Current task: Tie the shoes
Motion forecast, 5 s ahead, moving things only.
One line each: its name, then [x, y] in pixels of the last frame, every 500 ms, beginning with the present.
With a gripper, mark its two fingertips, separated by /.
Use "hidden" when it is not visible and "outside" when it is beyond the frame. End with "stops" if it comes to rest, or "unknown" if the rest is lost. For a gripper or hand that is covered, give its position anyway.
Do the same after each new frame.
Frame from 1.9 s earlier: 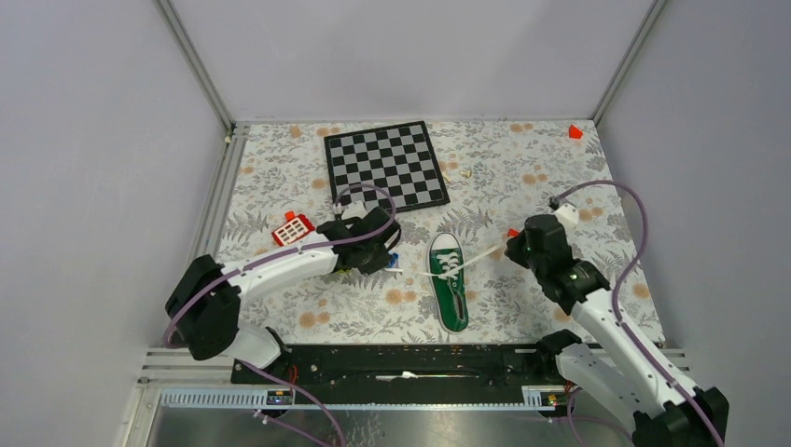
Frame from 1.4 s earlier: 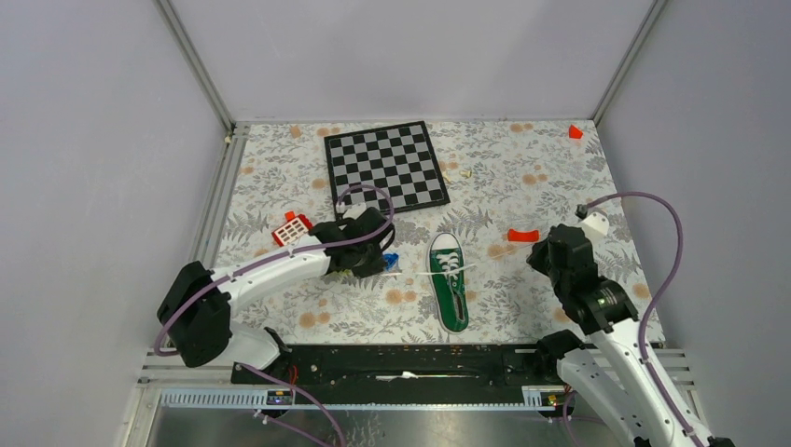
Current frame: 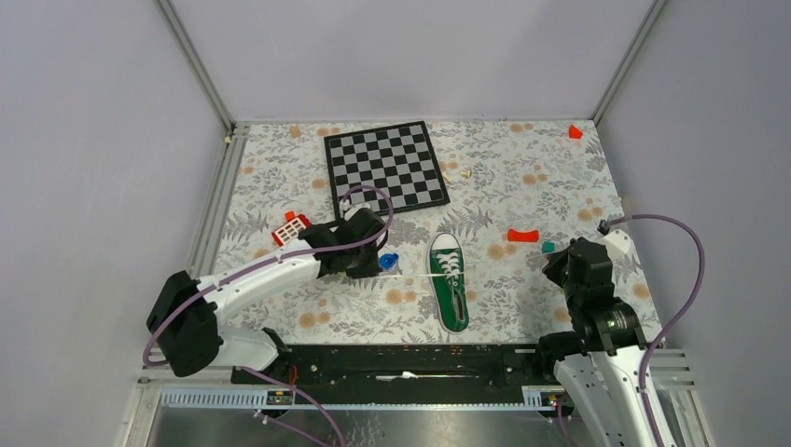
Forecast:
robot's left gripper: [375, 273]/[376, 272] [373, 266]/[374, 266] [385, 294]/[385, 294] [387, 291]/[387, 291] [391, 278]/[391, 278] [388, 275]/[389, 275] [388, 274]/[389, 274] [388, 272]/[389, 272] [389, 264]/[390, 264] stops
robot's right gripper: [554, 255]/[554, 255] [543, 267]/[543, 267] [534, 272]/[534, 272] [523, 263]/[542, 276] [490, 273]/[500, 289] [476, 280]/[481, 299] [472, 279]/[475, 298] [472, 271]/[479, 291] [463, 277]/[479, 276] [438, 287]/[449, 268] [428, 283]/[438, 262]

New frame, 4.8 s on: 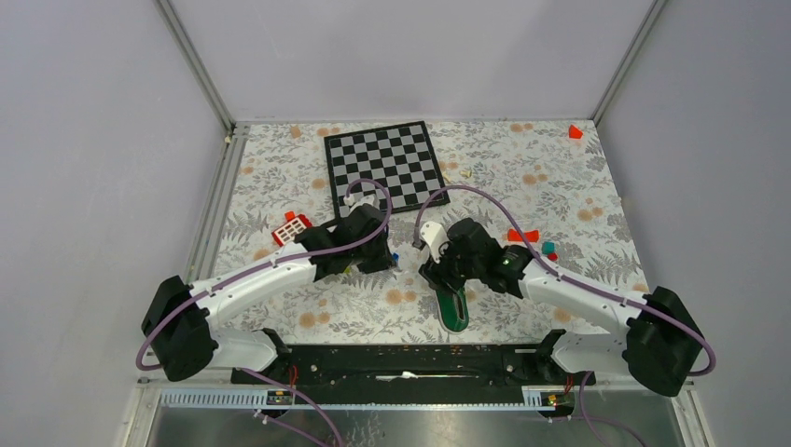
robot's left gripper: [394, 264]/[394, 263] [395, 263]/[395, 263] [394, 262]/[394, 262] [394, 266]/[395, 266] [411, 279]/[412, 279] [414, 278]/[414, 278] [414, 279]/[415, 279] [424, 282]/[425, 282] [408, 286]/[431, 286] [389, 268]/[414, 272] [419, 273]/[442, 290]
robot's right gripper: [430, 285]/[441, 265] [424, 280]/[433, 262] [429, 272]/[432, 265] [435, 266]/[435, 266] [439, 270]/[440, 269] [439, 273]/[445, 265] [441, 265]/[441, 265] [442, 264]/[442, 264] stops

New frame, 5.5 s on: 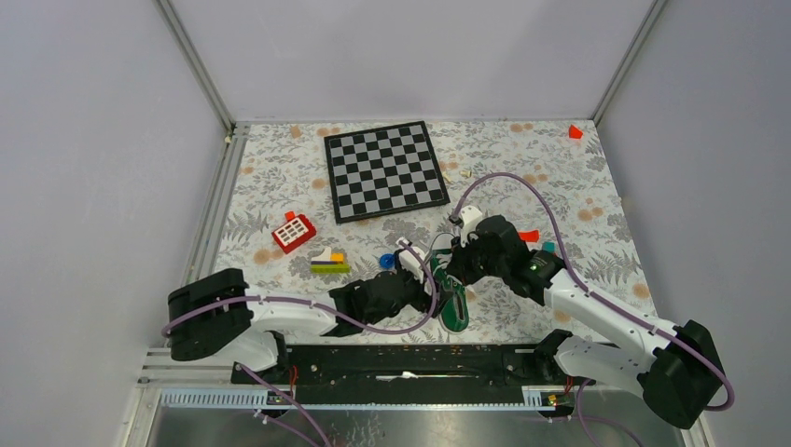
robot's left gripper: [430, 273]/[454, 290] [440, 270]/[462, 286] [419, 269]/[447, 286] [412, 280]/[437, 298] [426, 271]/[454, 288] [415, 264]/[438, 276] [430, 269]/[434, 271] stops

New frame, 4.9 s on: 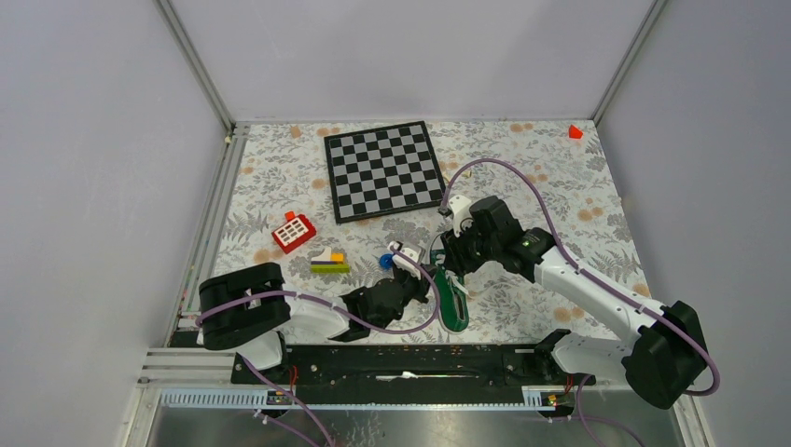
robot's left gripper: [436, 266]/[436, 267] [433, 267]/[434, 267] [443, 274]/[443, 274] [448, 273]/[451, 276] [435, 269]/[451, 280] [441, 268]/[455, 278] [431, 267]/[455, 283] [423, 266]/[446, 281] [434, 261]/[458, 276] [413, 260]/[439, 272] [417, 271]/[419, 272]

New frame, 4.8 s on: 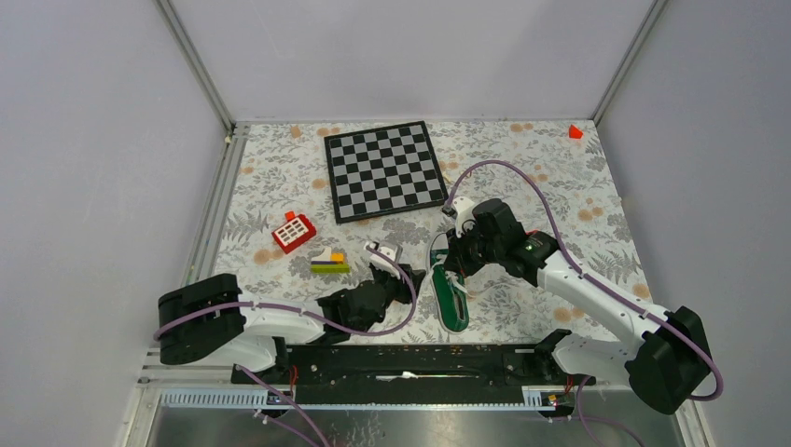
robot's left gripper: [410, 265]/[424, 270] [433, 270]/[434, 270] [448, 262]/[448, 262] [437, 271]/[438, 271] [417, 268]/[436, 278] [426, 267]/[441, 278] [445, 275]/[446, 275] [445, 281]/[446, 281] [449, 293]/[449, 293] stops

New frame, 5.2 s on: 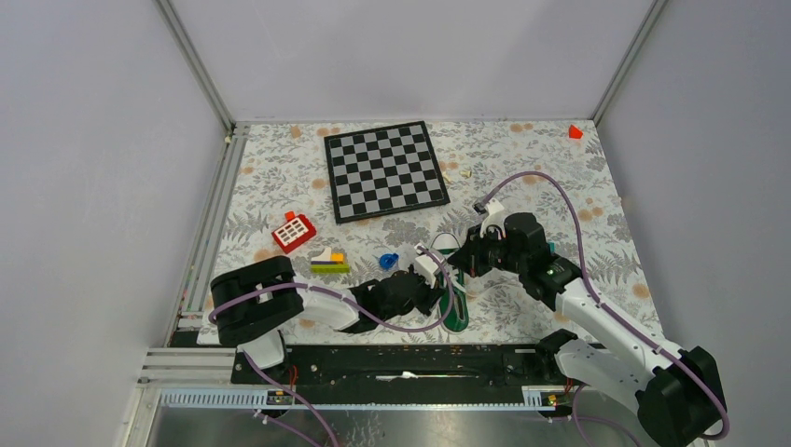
robot's left gripper: [446, 289]/[446, 289] [442, 288]/[445, 291] [424, 276]/[440, 290] [423, 269]/[441, 283] [434, 265]/[452, 279] [442, 263]/[458, 275] [451, 267]/[456, 270] [452, 267]/[453, 268] [448, 268]/[455, 272] [432, 265]/[453, 280] [436, 270]/[437, 270]

